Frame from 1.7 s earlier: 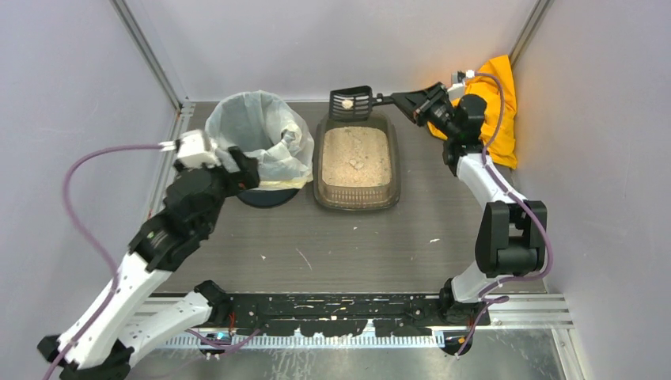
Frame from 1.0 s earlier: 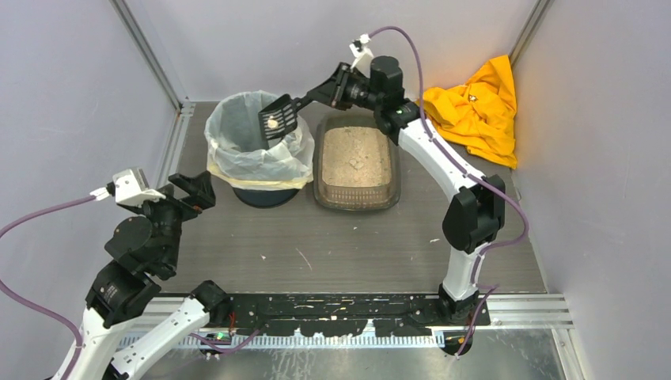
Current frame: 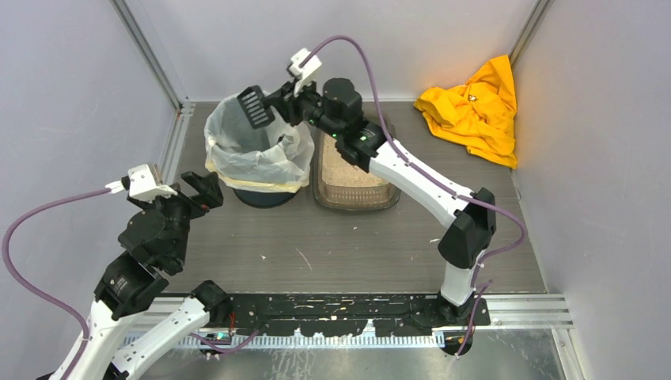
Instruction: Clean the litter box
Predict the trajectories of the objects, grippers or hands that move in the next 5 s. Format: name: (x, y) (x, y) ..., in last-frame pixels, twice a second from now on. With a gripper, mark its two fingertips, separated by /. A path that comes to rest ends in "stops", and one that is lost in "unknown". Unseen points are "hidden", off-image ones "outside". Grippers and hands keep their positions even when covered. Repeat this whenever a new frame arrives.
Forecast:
black slotted litter scoop: (258, 106) (299, 116) (340, 126) (372, 134) (361, 137) (352, 141) (358, 139) (371, 137) (377, 135) (377, 134) (376, 140)
cluster of beige litter clumps: hidden hidden hidden (356, 164) (356, 163) (353, 160) (348, 147) (355, 139) (360, 135) (361, 133) (362, 140)
robot's left gripper: (181, 182)/(216, 171) (218, 176)/(253, 172) (232, 173)/(267, 171) (233, 172)/(268, 170) (234, 172)/(269, 171) (235, 173)/(270, 172) (237, 173)/(271, 172) (240, 173)/(274, 172) (243, 173)/(276, 173) (246, 173)/(279, 173) (250, 174)/(282, 174)
robot's right gripper: (272, 96)/(276, 92) (408, 78)/(412, 79) (386, 126)/(390, 127) (378, 117)/(383, 117) (376, 120)/(379, 121) (367, 128)/(369, 129) (381, 131)/(383, 133) (395, 123)/(397, 124) (408, 134)/(409, 137) (412, 133)/(412, 135) (403, 143)/(403, 145)

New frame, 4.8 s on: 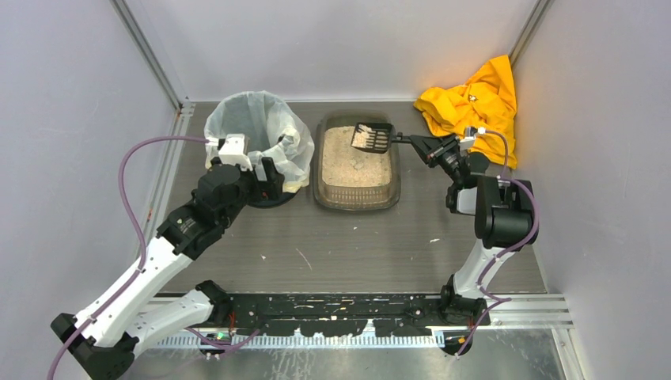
black slotted litter scoop: (377, 138) (375, 144) (372, 150) (371, 151) (372, 147) (373, 142) (368, 147) (366, 144) (336, 110) (298, 102) (277, 115)
cluster of beige litter clumps: (363, 136) (362, 143) (361, 150) (360, 151) (360, 146) (359, 141) (357, 147) (354, 142) (323, 110) (285, 105) (265, 121)
robot's left gripper: (250, 174)/(282, 175) (251, 174)/(283, 174) (253, 174)/(285, 175) (253, 174)/(285, 175) (251, 174)/(283, 176) (253, 175)/(285, 176) (255, 175)/(287, 177) (255, 175)/(287, 177) (243, 174)/(275, 172) (226, 176)/(258, 174) (200, 181)/(233, 176)
robot's right gripper: (411, 136)/(411, 138) (399, 149)/(399, 151) (404, 150)/(404, 152) (402, 146)/(403, 148) (404, 142)/(405, 143) (404, 142)/(405, 143) (400, 143)/(400, 145) (403, 140)/(403, 142) (372, 102)/(372, 104) (336, 78)/(336, 79) (299, 90)/(302, 90)

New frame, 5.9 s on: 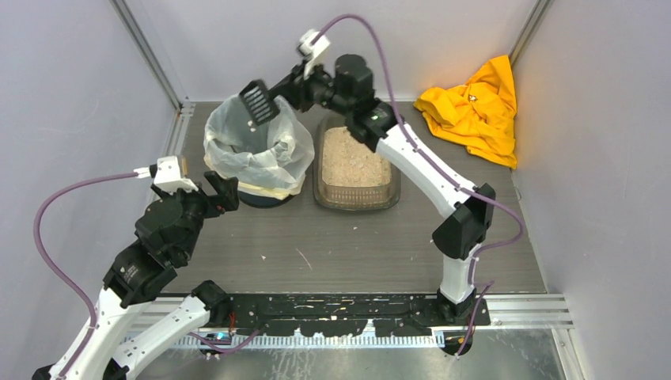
black slotted litter scoop: (261, 102) (346, 108) (370, 156) (374, 154) (368, 150) (366, 145) (363, 141) (358, 148) (354, 155) (350, 161) (346, 157)
robot's left gripper: (203, 182)/(237, 177) (221, 183)/(253, 180) (234, 180)/(266, 178) (237, 179)/(269, 177) stops
robot's right gripper: (278, 87)/(281, 83) (403, 71)/(407, 71) (386, 139)/(389, 139) (386, 136)/(390, 137) (379, 132)/(383, 133) (381, 127)/(384, 128) (384, 125)/(387, 126) (384, 127)/(387, 128) (380, 136)/(383, 137) (369, 141)/(373, 141) (358, 136)/(362, 136)

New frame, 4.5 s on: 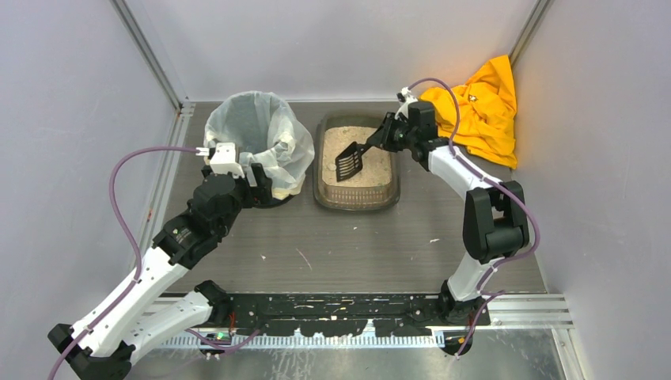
black slotted litter scoop: (350, 161) (346, 157) (345, 155) (349, 154) (358, 145) (364, 144) (365, 140) (366, 128) (329, 104) (270, 117) (259, 118)
beige litter clump: hidden hidden (332, 166) (335, 162) (343, 149) (347, 147) (349, 140) (353, 127) (315, 108) (259, 124) hidden
robot's left gripper: (239, 179)/(270, 179) (239, 179)/(270, 179) (240, 180)/(270, 179) (242, 181)/(272, 180) (242, 181)/(273, 180) (243, 181)/(273, 181) (243, 181)/(273, 181) (240, 182)/(271, 181) (222, 181)/(253, 177) (215, 183)/(245, 179) (223, 184)/(254, 181)
robot's right gripper: (369, 141)/(373, 141) (358, 136)/(362, 135) (350, 137)/(354, 138) (371, 140)/(374, 141) (385, 133)/(387, 135) (395, 134)/(396, 135) (403, 131)/(403, 133) (399, 122)/(400, 124) (361, 83)/(362, 85) (291, 102)/(294, 102) (265, 104)/(268, 100)

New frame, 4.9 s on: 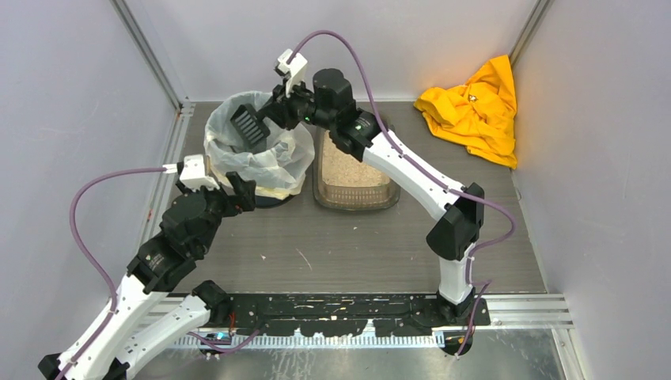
black slotted litter scoop: (252, 124) (305, 81) (351, 125) (372, 143) (366, 138) (354, 139) (348, 143) (358, 142) (360, 139) (363, 135) (372, 132)
small beige litter clumps: hidden hidden hidden hidden hidden hidden hidden (343, 143) (347, 139) (350, 135) (361, 130)
robot's left gripper: (222, 183)/(254, 180) (221, 184)/(253, 181) (231, 183)/(263, 181) (234, 184)/(266, 182) (233, 187)/(265, 184) (242, 187)/(274, 185) (245, 184)/(277, 184) stops
robot's right gripper: (264, 108)/(267, 105) (319, 74)/(323, 72) (380, 109)/(385, 109) (382, 130)/(386, 130) (379, 122)/(383, 123) (369, 130)/(372, 131) (368, 132)/(370, 133) (389, 134)/(390, 136) (406, 128)/(406, 129) stops

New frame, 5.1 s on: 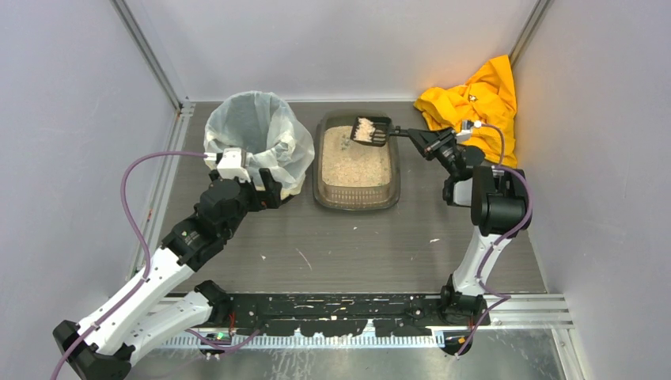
black slotted litter scoop: (374, 131) (369, 130) (367, 130) (367, 136) (358, 144) (363, 144) (360, 124) (330, 93) (286, 104) (267, 123) (252, 129)
small beige litter clumps: (364, 129) (358, 129) (356, 130) (357, 136) (348, 145) (350, 145) (345, 122) (315, 97) (272, 109) hidden hidden
robot's right gripper: (407, 130)/(407, 132) (400, 127)/(400, 129) (396, 129)/(396, 130) (400, 134)/(400, 135) (388, 138)/(389, 140) (393, 137)/(393, 139) (395, 119)/(395, 121) (368, 81)/(369, 82) (311, 83)/(313, 83) (274, 107)/(277, 105) (253, 112)/(256, 108)

